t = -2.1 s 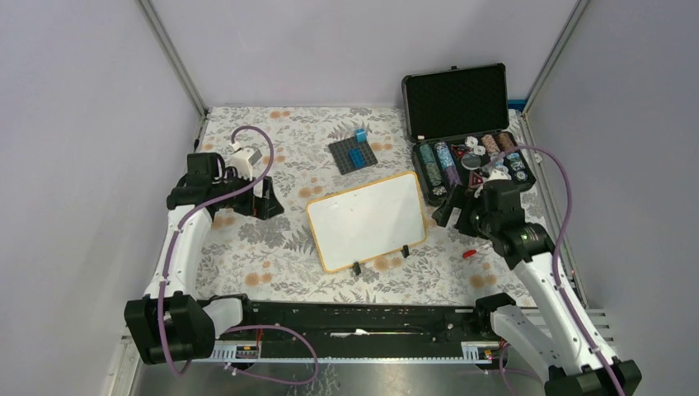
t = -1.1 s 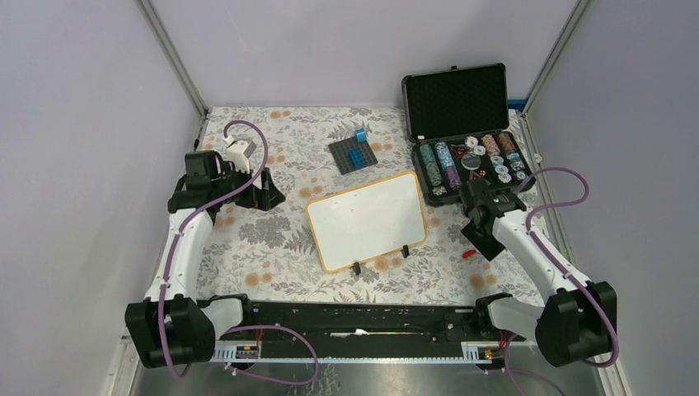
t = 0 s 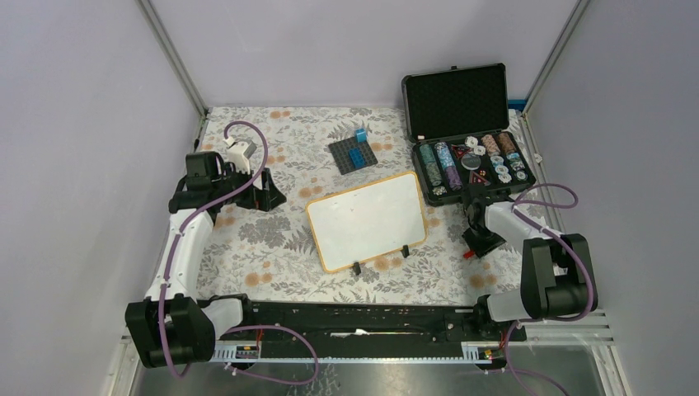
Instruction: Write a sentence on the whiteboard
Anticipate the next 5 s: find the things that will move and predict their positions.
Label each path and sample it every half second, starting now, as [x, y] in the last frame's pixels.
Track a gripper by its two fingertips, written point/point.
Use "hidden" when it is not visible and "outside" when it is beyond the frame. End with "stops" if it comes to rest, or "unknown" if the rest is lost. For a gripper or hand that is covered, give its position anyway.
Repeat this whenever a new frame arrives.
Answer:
white marker pen: [486, 247] [482, 242] [484, 202] [429, 170] [396, 160] [376, 156] [376, 158] [360, 161] [343, 170] [343, 186] [345, 195]
red marker cap: [469, 254] [466, 250] [466, 212] [417, 189] [386, 182] [366, 179] hidden hidden [328, 174] hidden hidden
robot's left gripper: [261, 192]/[285, 197] [260, 193]/[285, 198] [253, 165]/[278, 174] [309, 166]/[325, 187] [353, 171]/[367, 193] [360, 171]/[374, 187] [366, 178]/[367, 179] [343, 179]/[344, 181] [319, 187]/[320, 189] [314, 202]/[314, 204] [321, 210]/[321, 212]
robot's right gripper: [474, 249]/[480, 257] [473, 248]/[474, 249] [474, 205]/[475, 206] [424, 170]/[425, 171] [380, 167]/[381, 167] [368, 170]/[369, 170] [368, 169]/[369, 170] [362, 174]/[389, 177] [352, 190]/[375, 182] [342, 206]/[356, 202] [339, 205]/[348, 203]

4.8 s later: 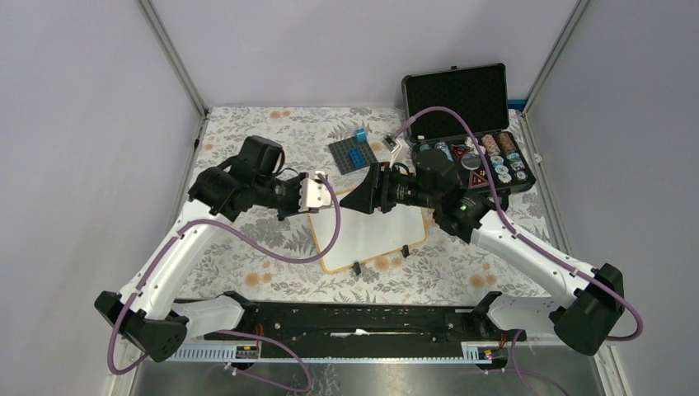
white marker pen: [343, 194] [347, 197] [349, 203] [351, 205] [352, 206] [351, 208] [351, 210] [350, 212] [355, 214] [363, 216] [371, 220]
red marker cap: hidden hidden hidden hidden hidden [329, 209] [329, 209] [327, 212] [308, 208] [282, 200] [263, 202]
robot's left gripper: [319, 207]/[319, 209] [321, 210]/[321, 212] [322, 211]/[322, 213] [322, 212]/[322, 214] [322, 214]/[322, 216] [325, 204]/[326, 222] [319, 200]/[322, 220] [326, 210]/[327, 218] [327, 214]/[327, 216] [294, 202]/[294, 204] [260, 208]/[261, 209]
robot's right gripper: [340, 202]/[350, 200] [338, 207]/[345, 206] [334, 216]/[341, 214] [335, 216]/[340, 215] [337, 213]/[340, 212] [339, 212]/[341, 211] [349, 208]/[351, 208] [342, 212]/[343, 212] [346, 213]/[347, 212] [362, 209]/[364, 209] [368, 219]/[369, 218]

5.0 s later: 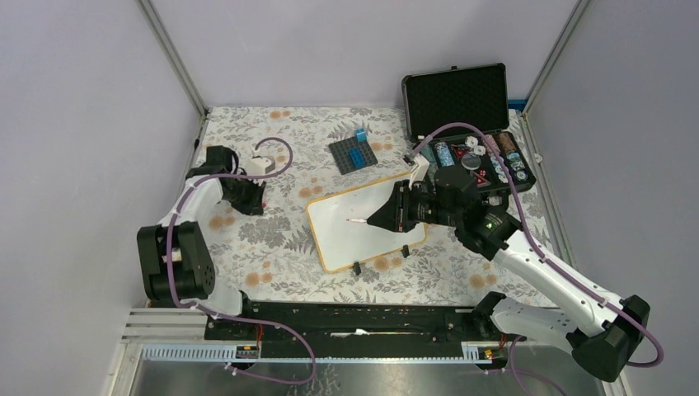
white marker pen: [371, 221] [377, 229] [380, 232] [378, 232] [369, 238] [358, 245] [351, 245] [347, 243] [340, 242] [337, 244] [336, 238]
red marker cap: [263, 205] [263, 217] stops
robot's left gripper: [260, 211]/[262, 212] [260, 217]/[263, 219] [257, 218]/[268, 224] [260, 183]/[281, 196] [265, 170]/[287, 183] [292, 192]/[307, 206] [305, 203]/[314, 213] [313, 206]/[319, 212] [314, 207]/[318, 211] stops
robot's right gripper: [368, 220]/[370, 219] [374, 227]/[375, 226] [376, 231]/[378, 230] [374, 230]/[376, 229] [365, 240]/[367, 238] [355, 247]/[357, 245] [347, 244]/[349, 241] [347, 243]/[349, 240] [340, 242]/[341, 239] [335, 241]/[337, 239] [335, 233]/[337, 230]

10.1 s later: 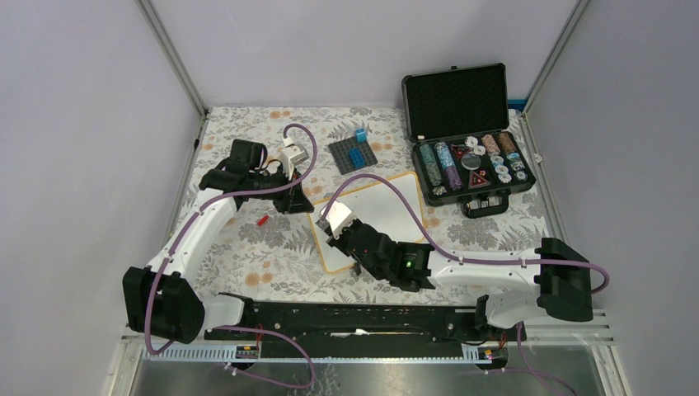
white marker pen: [333, 224] [335, 226] [338, 229] [347, 229] [353, 228] [352, 226] [348, 225] stops
robot's right gripper: [334, 222]/[336, 220] [340, 224]/[342, 222] [337, 229]/[339, 227] [335, 231]/[337, 229] [347, 223]/[349, 221] [348, 222]/[350, 219] [345, 224]/[347, 222] [343, 222]/[345, 220] [343, 221]/[345, 219] [345, 221]/[347, 219] [347, 225]/[349, 223]

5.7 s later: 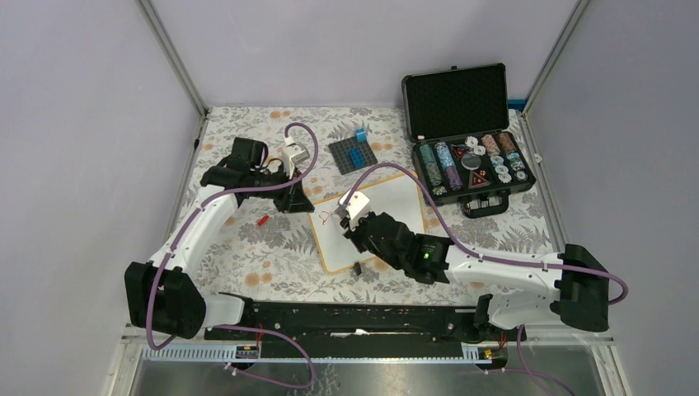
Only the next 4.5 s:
white marker pen: [346, 223] [346, 223] [346, 223] [347, 224] [349, 225] [351, 226] [357, 225] stops

